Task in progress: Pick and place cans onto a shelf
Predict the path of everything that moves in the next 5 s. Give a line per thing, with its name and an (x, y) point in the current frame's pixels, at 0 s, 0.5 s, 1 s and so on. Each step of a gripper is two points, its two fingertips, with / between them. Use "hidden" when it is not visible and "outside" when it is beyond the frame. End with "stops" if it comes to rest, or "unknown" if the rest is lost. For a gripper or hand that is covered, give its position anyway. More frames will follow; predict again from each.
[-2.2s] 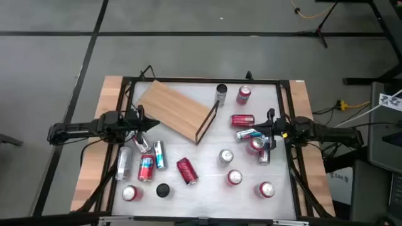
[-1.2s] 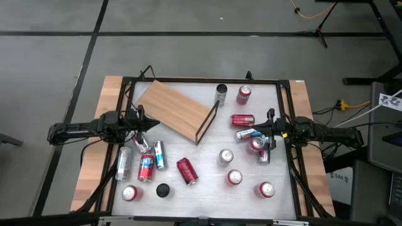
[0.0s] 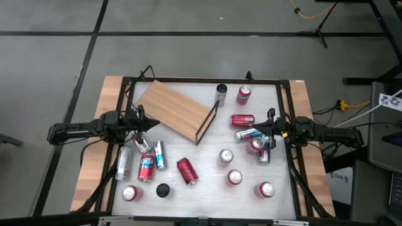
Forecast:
robot's right gripper: (252, 126)/(252, 126) (252, 127)/(252, 123) (252, 129)/(253, 115) (262, 119)/(263, 104) (256, 95)/(268, 82) (248, 86)/(257, 71) (243, 92)/(248, 80) (242, 95)/(246, 83) (242, 96)/(247, 84) stops

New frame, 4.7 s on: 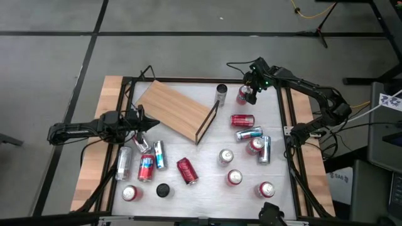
red soda can: (244, 95) (242, 95) (244, 87) (234, 72) (213, 87) (208, 96) (205, 103) (205, 104) stops
robot's right gripper: (243, 97)/(247, 85) (243, 97)/(246, 88) (245, 88)/(249, 78) (235, 72)/(238, 60) (214, 93)/(214, 80) (207, 101)/(206, 90) (207, 105)/(207, 94) (205, 106)/(205, 96) stops

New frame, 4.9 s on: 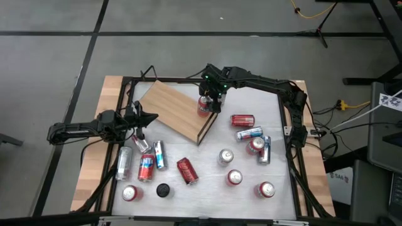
robot's left gripper: (158, 115)/(158, 115) (158, 115)/(158, 115) (158, 115)/(158, 115) (158, 113)/(158, 113) (164, 109)/(164, 109) (183, 96)/(183, 96) (197, 92)/(197, 92) (205, 99)/(205, 99) (207, 102)/(207, 102) (206, 97)/(206, 97) (198, 104)/(198, 104)
robot's right gripper: (205, 108)/(204, 98) (205, 109)/(204, 97) (205, 109)/(204, 96) (209, 100)/(209, 85) (217, 86)/(220, 69) (241, 89)/(243, 71) (244, 101)/(248, 85) (240, 101)/(244, 85) (240, 101)/(244, 85) (239, 102)/(244, 86) (239, 111)/(242, 96)

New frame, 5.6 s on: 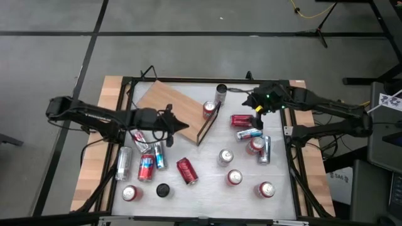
robot's right gripper: (241, 122)/(242, 107) (241, 138)/(240, 122) (244, 147)/(241, 130) (247, 151)/(246, 134) (253, 154)/(254, 137) (255, 152)/(258, 136) (252, 148)/(260, 136) (249, 149)/(259, 138) (250, 147)/(263, 140) (249, 149)/(262, 143) (249, 149)/(260, 142)

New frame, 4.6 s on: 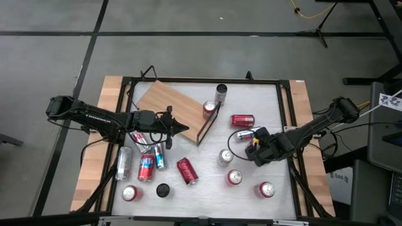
red soda can: (255, 146) (254, 146) (252, 147) (252, 147) (251, 147) (251, 147) (250, 147) stops
robot's right gripper: (249, 149)/(262, 143) (250, 149)/(259, 142) (248, 154)/(253, 143) (247, 154)/(248, 141) stops

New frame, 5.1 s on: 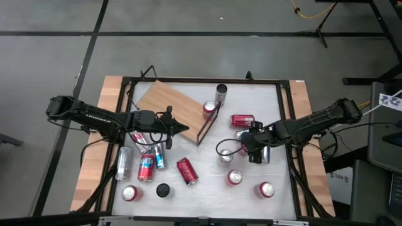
red soda can: (247, 148) (245, 149) (244, 149) (244, 150) (244, 150) (241, 147) (239, 139) (234, 133) (226, 134) (219, 136) (215, 136)
robot's left gripper: (189, 128)/(189, 128) (189, 128)/(189, 128) (189, 128)/(189, 128) (189, 128)/(189, 128) (191, 124)/(191, 124) (189, 123)/(189, 123) (201, 120)/(200, 127) (226, 120)/(225, 131) (225, 121)/(225, 131) (220, 119)/(220, 129) (193, 110)/(193, 120)
robot's right gripper: (245, 151)/(246, 140) (243, 151)/(244, 140) (243, 151)/(244, 139) (243, 151)/(244, 139) (243, 152)/(244, 140) (241, 150)/(242, 138) (238, 141)/(240, 128) (237, 131)/(240, 119) (240, 134)/(242, 122) (236, 135)/(237, 123) (232, 135)/(233, 122)

